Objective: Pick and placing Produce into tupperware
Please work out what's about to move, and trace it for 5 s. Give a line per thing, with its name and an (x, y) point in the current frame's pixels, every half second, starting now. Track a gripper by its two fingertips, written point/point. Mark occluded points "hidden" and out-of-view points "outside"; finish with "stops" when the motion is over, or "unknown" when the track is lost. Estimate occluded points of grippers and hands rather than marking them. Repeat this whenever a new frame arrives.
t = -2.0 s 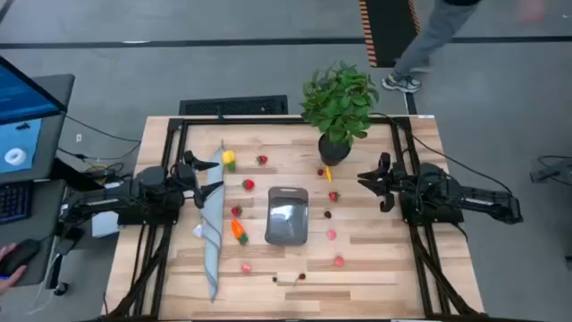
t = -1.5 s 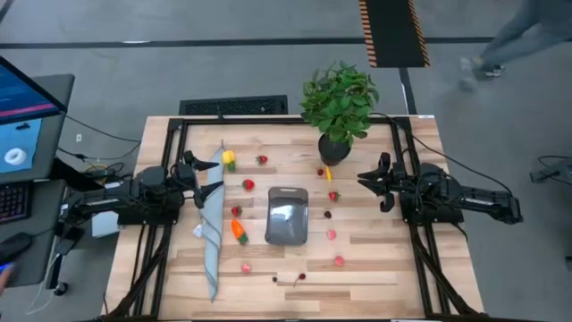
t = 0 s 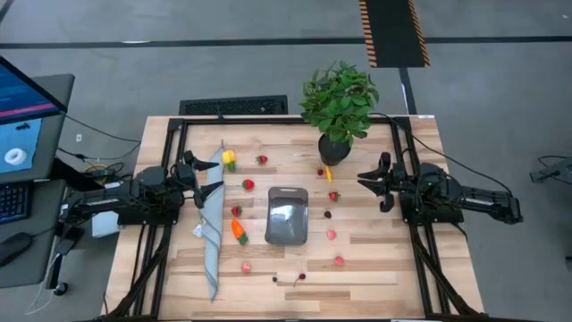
robot's left gripper: (220, 166)/(224, 182) (220, 166)/(224, 182) (219, 164)/(224, 180) (218, 162)/(222, 177) (219, 163)/(222, 176) (215, 157)/(221, 169) stops
robot's right gripper: (357, 181)/(357, 175) (364, 173)/(363, 168) (364, 177)/(363, 173) (357, 184)/(356, 180) (347, 183)/(349, 179) (341, 195)/(343, 192) (339, 206)/(344, 198) (340, 207)/(348, 197) (339, 208)/(346, 197) (338, 204)/(344, 195) (341, 199)/(341, 198)

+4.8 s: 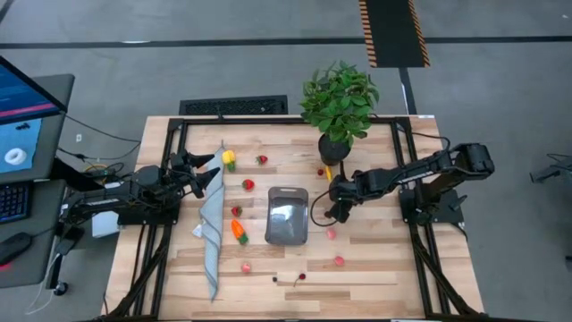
small red strawberry: (334, 196) (333, 197) (322, 194) (308, 191) (295, 209) (291, 214) (290, 219) stops
robot's left gripper: (215, 156)/(220, 168) (215, 156)/(220, 168) (215, 156)/(220, 168) (215, 156)/(220, 168) (215, 156)/(220, 168) (215, 156)/(221, 168) (215, 156)/(221, 168) (215, 156)/(221, 168) (215, 157)/(221, 169) (219, 162)/(224, 175) (227, 167)/(234, 181)
robot's right gripper: (339, 201)/(342, 197) (340, 199)/(340, 198) (329, 197)/(329, 197) (317, 193)/(317, 193) (304, 210)/(304, 210) (295, 217)/(295, 217) (295, 218)/(295, 216) (293, 218)/(294, 213) (292, 215)/(292, 209) (324, 210)/(322, 204) (335, 211)/(334, 205)

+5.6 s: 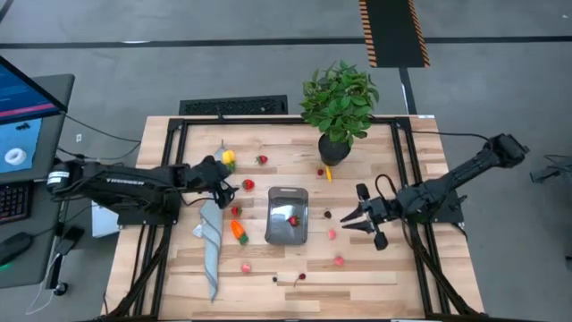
large red strawberry: (248, 185) (248, 185) (248, 185) (249, 185) (258, 187) (273, 193) (280, 215) (279, 225) stops
robot's left gripper: (232, 174)/(239, 188) (235, 174)/(241, 188) (238, 179)/(242, 187) (245, 183)/(245, 183) (256, 183)/(256, 183) (267, 191)/(267, 191) (277, 207)/(277, 207) (279, 206)/(279, 208) (276, 180)/(278, 186) (256, 155)/(262, 167) (237, 145)/(243, 157)
robot's right gripper: (343, 227)/(341, 222) (344, 230)/(342, 224) (345, 230)/(343, 224) (345, 230)/(343, 224) (345, 230)/(343, 224) (345, 230)/(343, 224) (345, 230)/(343, 224) (345, 230)/(343, 224) (344, 230)/(342, 225) (341, 225)/(340, 220) (337, 212)/(338, 206)

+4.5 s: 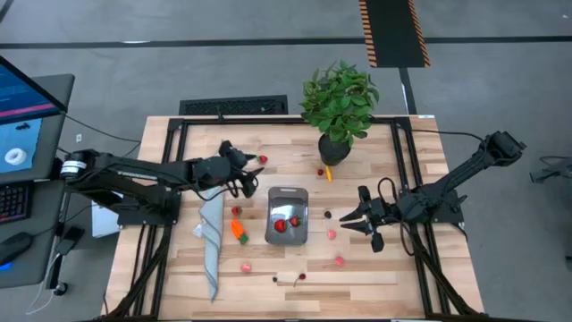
pink raspberry: (332, 234) (332, 234) (332, 234) (332, 234) hidden hidden hidden hidden (318, 206) (304, 201) (290, 197)
robot's left gripper: (256, 155)/(262, 167) (237, 145)/(243, 157) (231, 155)/(235, 168) (230, 171)/(230, 185) stops
robot's right gripper: (341, 225)/(340, 220) (337, 212)/(338, 206) (339, 215)/(344, 203) (334, 229)/(340, 217) (331, 237)/(337, 224) (330, 238)/(336, 226) (331, 233)/(332, 230) (326, 223)/(328, 219) (314, 202)/(315, 198) (296, 197)/(297, 193) (290, 201)/(291, 196)

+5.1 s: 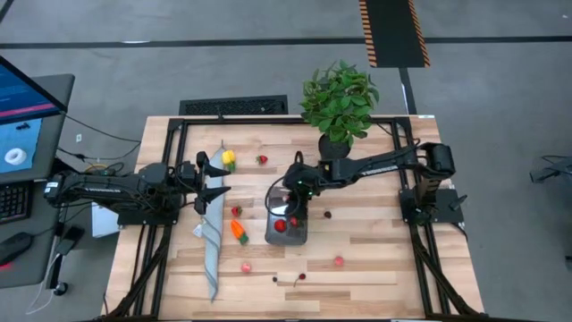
pink raspberry: (288, 198) (289, 205) (291, 213) stops
dark red leafy strawberry: (236, 211) (236, 211) (236, 211) (236, 211) (236, 211) (236, 211) (236, 211) (236, 211) (237, 209) (253, 201) (266, 200)
robot's left gripper: (231, 173)/(231, 187) (231, 173)/(232, 187) (229, 166)/(232, 178) (230, 183)/(232, 194) (234, 193)/(236, 205) (238, 200)/(240, 212) (240, 203)/(242, 214) (241, 204)/(243, 211) (245, 208)/(245, 208) (261, 200)/(261, 200) (271, 195)/(271, 195)
robot's right gripper: (288, 203)/(289, 197) (288, 204)/(290, 195) (290, 203)/(291, 193) (309, 211)/(309, 200) (333, 228)/(331, 217) (367, 243)/(360, 233) (370, 244)/(363, 233) (370, 244)/(363, 233) (367, 246)/(360, 235) stops

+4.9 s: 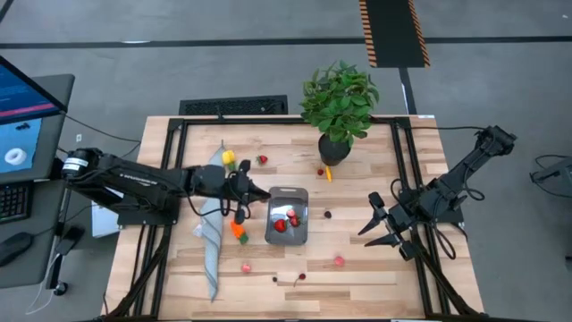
dark red leafy strawberry: (263, 198) (278, 208) (290, 216) (289, 210) (288, 205) (287, 200) stops
robot's left gripper: (271, 195)/(271, 195) (286, 209)/(286, 209) (297, 213)/(297, 213) (298, 205)/(297, 211) (279, 190)/(277, 198) (247, 185)/(245, 193) (230, 182)/(229, 189) stops
robot's right gripper: (365, 245)/(359, 234) (363, 243)/(357, 232) (362, 243)/(356, 232) (357, 235)/(352, 224) (361, 202)/(359, 191) (363, 192)/(363, 182) (353, 198)/(354, 190) (342, 204)/(345, 197) (332, 213)/(337, 202) (327, 220)/(331, 209) (325, 216)/(328, 208)

